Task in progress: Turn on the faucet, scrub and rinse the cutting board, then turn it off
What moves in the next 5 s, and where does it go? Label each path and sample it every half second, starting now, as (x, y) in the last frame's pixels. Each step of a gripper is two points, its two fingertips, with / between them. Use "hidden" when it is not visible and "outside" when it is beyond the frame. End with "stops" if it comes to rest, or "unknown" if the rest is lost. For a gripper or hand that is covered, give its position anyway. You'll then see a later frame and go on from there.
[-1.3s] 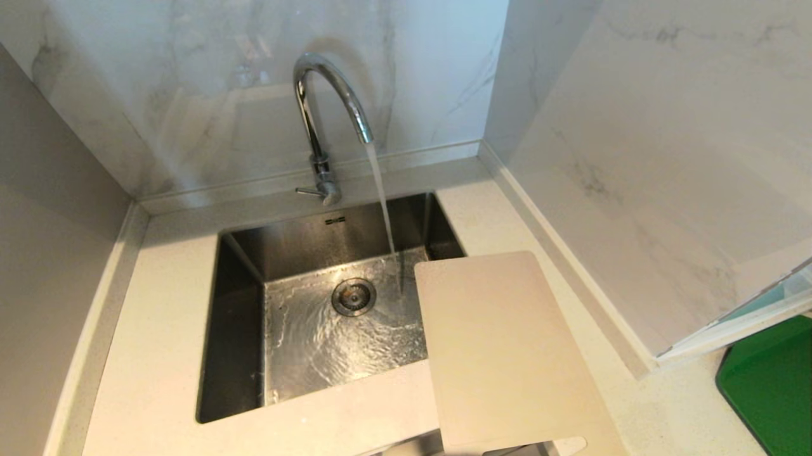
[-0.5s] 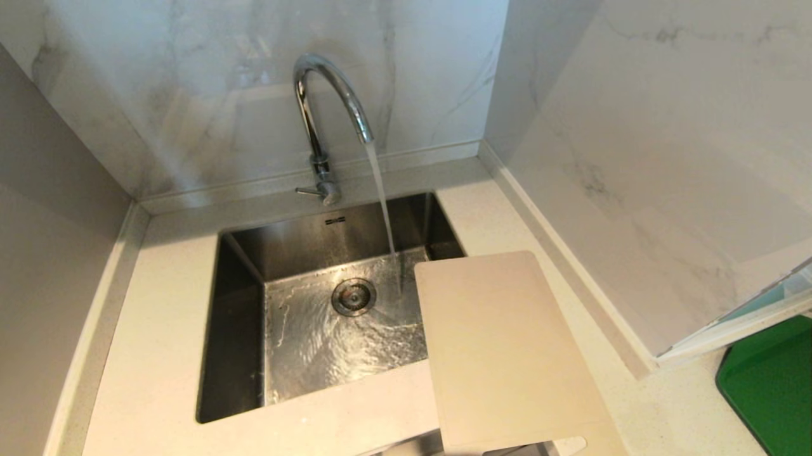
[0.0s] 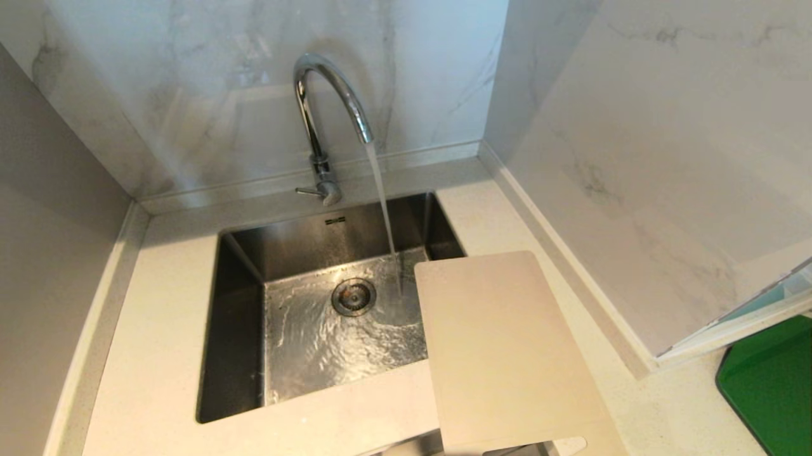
robot's right gripper: outside outside outside outside outside (774, 355)/(775, 354) (657, 396)/(658, 395) (622, 439)/(623, 438) (605, 446)/(606, 445) outside/(626, 439) outside/(624, 425)

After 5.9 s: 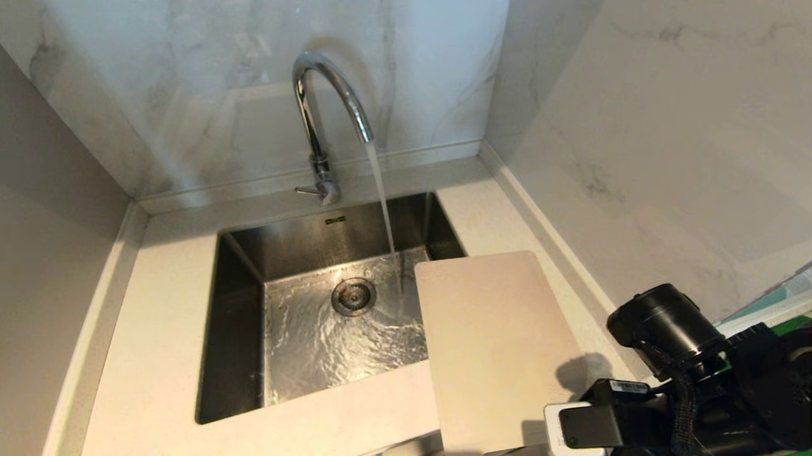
robot's right gripper: outside/(585, 414) outside/(572, 431) outside/(569, 448) outside outside outside outside outside outside/(526, 446) outside/(527, 451) outside/(523, 453)

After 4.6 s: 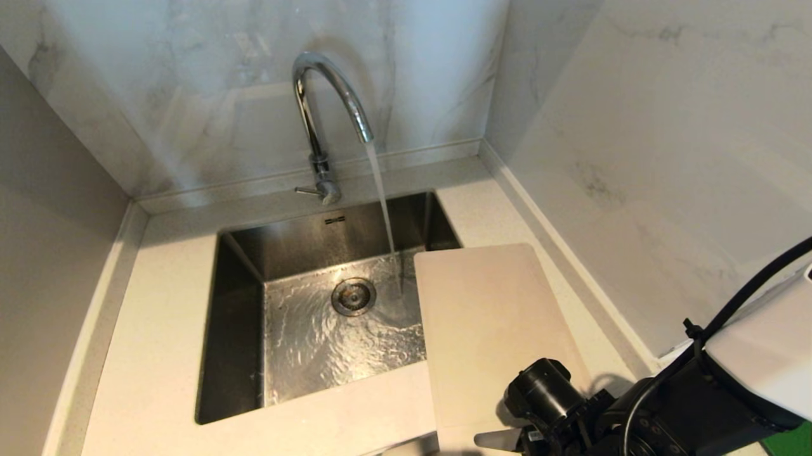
robot's right gripper: outside/(526, 452) outside/(523, 455) outside/(521, 455) outside outside outside outside outside outside outside outside

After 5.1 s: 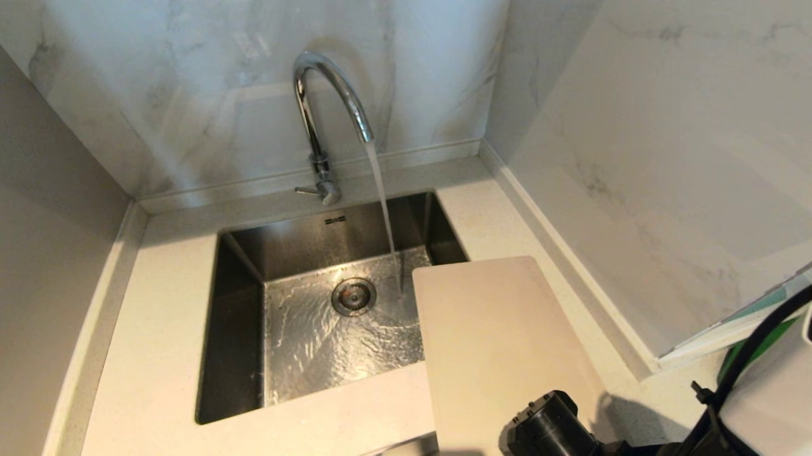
beige cutting board: (509, 369) (520, 365) (531, 360) (542, 353) (550, 346) (542, 343) (525, 341) (500, 346) (484, 350) (468, 335) (447, 320)
robot's right gripper: outside outside outside/(551, 445) (567, 434)/(566, 422) (580, 406)/(578, 396) (577, 384)/(574, 376) (560, 382)/(558, 374) (545, 387)/(543, 378) (529, 389)/(526, 381) (520, 371)/(517, 364) (502, 350)/(498, 344)

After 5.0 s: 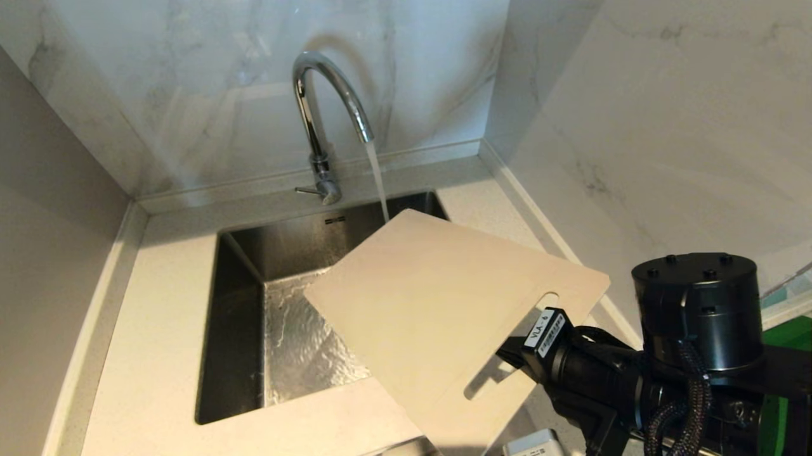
beige cutting board: (447, 320) (432, 320) (429, 322) (440, 307) (441, 295) (439, 281) (436, 269) (432, 266) (428, 263) stops
robot's right gripper: (502, 350)/(498, 344) (486, 344)/(481, 338) (484, 344)/(479, 339) (489, 326)/(485, 320) (486, 316)/(481, 311) (481, 298)/(477, 293) (479, 288)/(476, 283) (475, 284)/(471, 279) (470, 280)/(466, 276) (465, 279)/(462, 274) (461, 277)/(457, 273)

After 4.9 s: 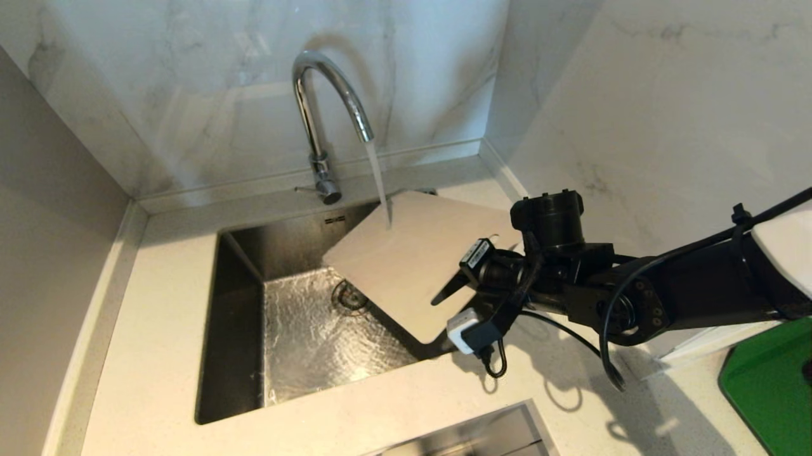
beige cutting board: (424, 261) (425, 263) (429, 266) (451, 279) (461, 289) (451, 303) (428, 331) (404, 359) (398, 384) (382, 380) (360, 393)
robot's right gripper: (461, 278)/(458, 273) (458, 276)/(455, 272) (468, 284)/(464, 279) (496, 300)/(492, 295) (519, 311)/(515, 306) (510, 325)/(506, 319) (499, 345)/(495, 340) (484, 379)/(480, 375) (481, 410)/(476, 407) (467, 400)/(462, 397) (447, 402)/(442, 400)

